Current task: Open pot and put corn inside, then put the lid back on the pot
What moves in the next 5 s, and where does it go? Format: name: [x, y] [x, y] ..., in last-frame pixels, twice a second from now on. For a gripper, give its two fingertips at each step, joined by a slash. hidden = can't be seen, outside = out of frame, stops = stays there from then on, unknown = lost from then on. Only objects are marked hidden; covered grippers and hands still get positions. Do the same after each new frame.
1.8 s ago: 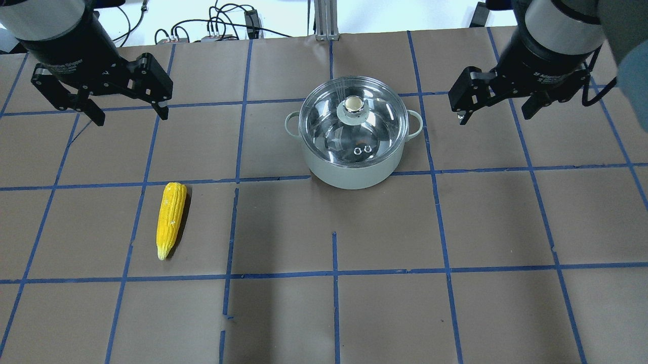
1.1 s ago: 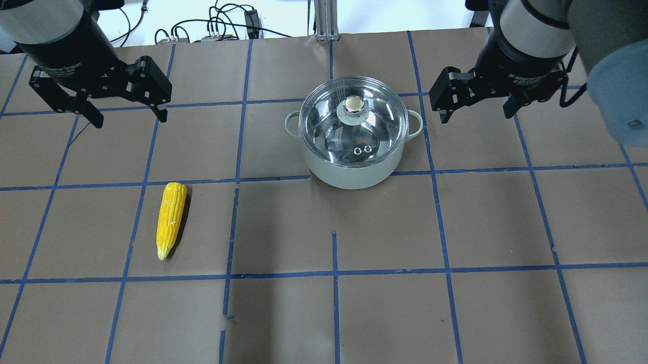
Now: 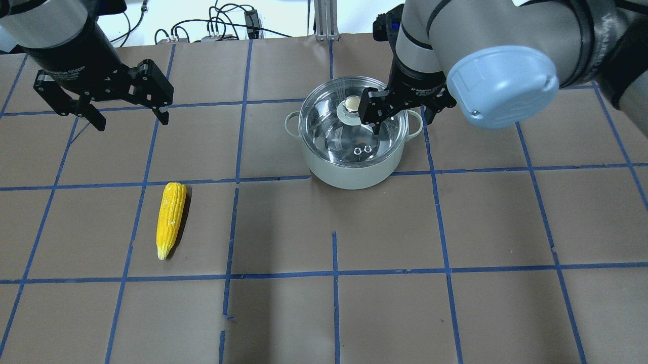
glass pot lid: [353, 120] [353, 120] [353, 120] [353, 120] [353, 120] [353, 120] [353, 120] [355, 119] [363, 97] [422, 67] [464, 81]
robot's left gripper: [105, 126]/[164, 120] [106, 126]/[164, 120] [107, 126]/[165, 121] [108, 126]/[165, 121] [107, 126]/[165, 121] [107, 126]/[164, 120] [106, 126]/[164, 120] [106, 126]/[164, 120] [104, 129]/[163, 123] [119, 160]/[171, 154] [143, 180]/[185, 178]
robot's right gripper: [376, 129]/[424, 121] [366, 110]/[413, 102] [349, 98]/[391, 90] [340, 99]/[378, 92] [339, 100]/[376, 93] [335, 110]/[371, 103] [338, 110]/[367, 104] [344, 108]/[365, 104] [350, 82]/[373, 77] [400, 40]/[431, 35] [457, 52]/[494, 46]

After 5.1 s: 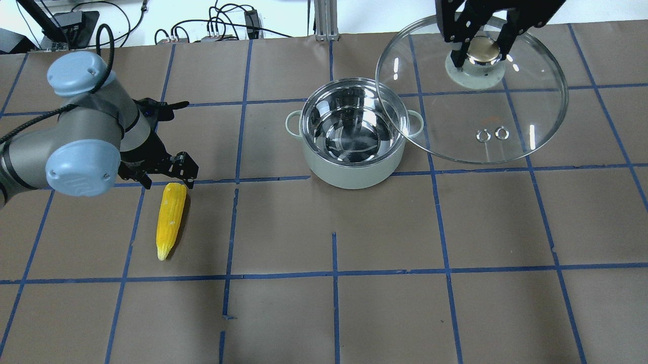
glass pot lid: [472, 90] [485, 128] [485, 143] [484, 155] [483, 160] [482, 160] [482, 161] [482, 161] [481, 161] [481, 160] [467, 147]
yellow corn cob: [171, 219] [171, 219] [172, 216] [174, 213] [203, 191] [251, 157] [300, 124] [345, 116] [355, 122] [361, 128] [362, 129]
robot's left gripper: [149, 184]/[188, 183] [152, 200]/[188, 200] [158, 204]/[190, 204] [167, 201]/[183, 201] [187, 174]/[197, 174] [224, 130]/[235, 128] [290, 104]/[300, 102] [339, 97]/[349, 95] [340, 99]/[356, 96] [300, 84]/[339, 76] [246, 75]/[290, 69]
robot's right gripper: [458, 62]/[494, 57] [470, 107]/[505, 104] [472, 139]/[505, 136] [470, 143]/[504, 140] [469, 144]/[502, 141] [469, 144]/[502, 141] [469, 144]/[502, 141] [468, 144]/[502, 141] [468, 144]/[501, 141] [468, 144]/[501, 141] [458, 132]/[491, 129]

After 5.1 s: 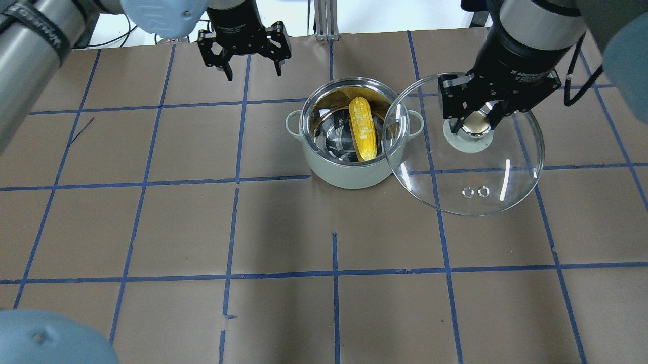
glass pot lid: [464, 144] [427, 135] [388, 122] [369, 106] [362, 98] [356, 98] [353, 102] [351, 104] [351, 108] [348, 112] [348, 114]
robot's left gripper: [229, 77]/[274, 73] [154, 109]/[207, 107] [141, 134]/[196, 132] [139, 105]/[194, 103] [130, 92]/[185, 93] [114, 103]/[168, 107] [114, 103]/[168, 105] [120, 104]/[175, 104] stops
robot's right gripper: [452, 128]/[483, 126] [417, 119]/[445, 117] [377, 105]/[402, 103] [359, 92]/[382, 90] [355, 83]/[376, 81] [345, 84]/[366, 82] [342, 88]/[364, 87] [342, 91]/[363, 89] [341, 94]/[363, 93] [338, 98]/[360, 97] [339, 102]/[360, 100]

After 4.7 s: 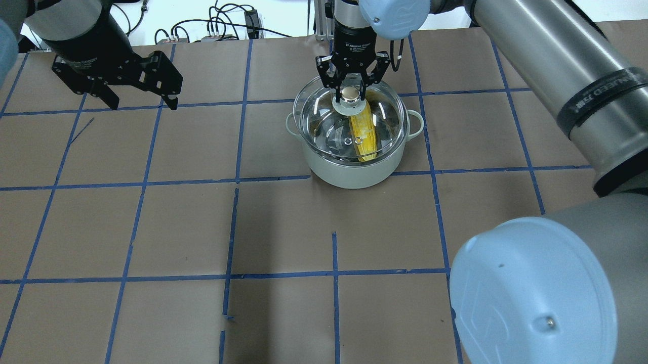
robot's right gripper: [338, 100]/[360, 98] [339, 102]/[360, 100] [341, 102]/[362, 100] [342, 103]/[364, 101] [343, 105]/[365, 104] [345, 103]/[367, 101] [341, 98]/[376, 96] [354, 75]/[396, 75] [413, 28]/[463, 27] [455, 80]/[513, 77] [458, 128]/[517, 126]

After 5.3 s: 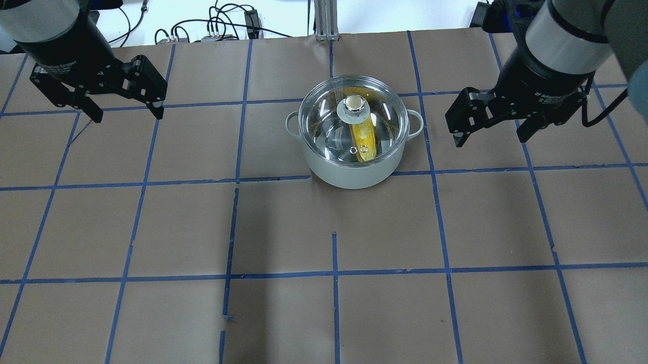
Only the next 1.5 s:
robot's right gripper: [457, 141]/[515, 138] [454, 114]/[510, 111] [451, 106]/[506, 103] [457, 102]/[511, 98]

